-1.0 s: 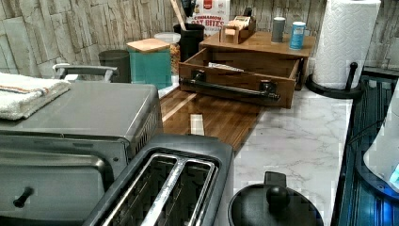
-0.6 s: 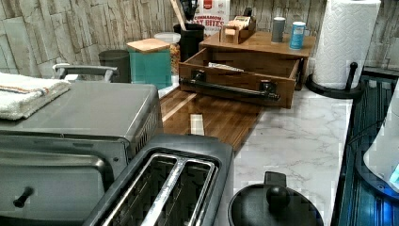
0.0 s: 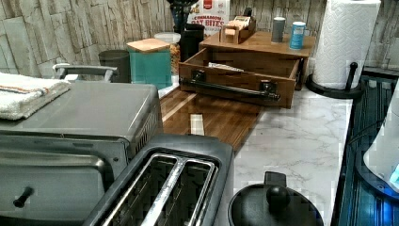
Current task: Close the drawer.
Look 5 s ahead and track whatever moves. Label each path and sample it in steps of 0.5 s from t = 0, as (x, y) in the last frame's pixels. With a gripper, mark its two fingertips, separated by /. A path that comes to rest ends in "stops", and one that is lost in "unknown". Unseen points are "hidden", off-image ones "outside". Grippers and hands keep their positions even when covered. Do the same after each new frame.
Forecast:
wooden drawer with black handle: (241, 77) (241, 77) (241, 77) (241, 77) (241, 77) (241, 77) (244, 73) (250, 64) (255, 60) stops
black robot gripper: (178, 33)/(181, 31) (174, 57)/(177, 55) (183, 84)/(186, 82) (201, 107)/(203, 104) (218, 118)/(220, 115) (224, 110)/(226, 107) (227, 102)/(229, 99) (230, 86)/(232, 83) (234, 78)/(236, 76) stops

